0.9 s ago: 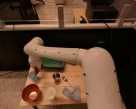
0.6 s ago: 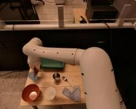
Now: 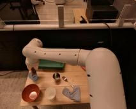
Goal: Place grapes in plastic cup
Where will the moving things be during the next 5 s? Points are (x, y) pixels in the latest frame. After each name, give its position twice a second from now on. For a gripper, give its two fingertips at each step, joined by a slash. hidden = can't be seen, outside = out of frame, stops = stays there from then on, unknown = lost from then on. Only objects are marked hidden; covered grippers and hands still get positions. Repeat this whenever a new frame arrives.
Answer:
bunch of dark grapes: (33, 71) (33, 72) (32, 73) (32, 73) (32, 74) (32, 75) (38, 80) (44, 86) stops
blue plastic cup: (34, 76) (34, 76) (34, 76) (33, 76) (33, 77) (33, 77) (34, 80) (36, 82) stops
robot's right gripper: (32, 70)/(30, 70) (29, 71)/(28, 71) (29, 72)/(28, 72) (29, 73)/(28, 74) (34, 72)/(24, 77) (37, 71)/(22, 78) stops

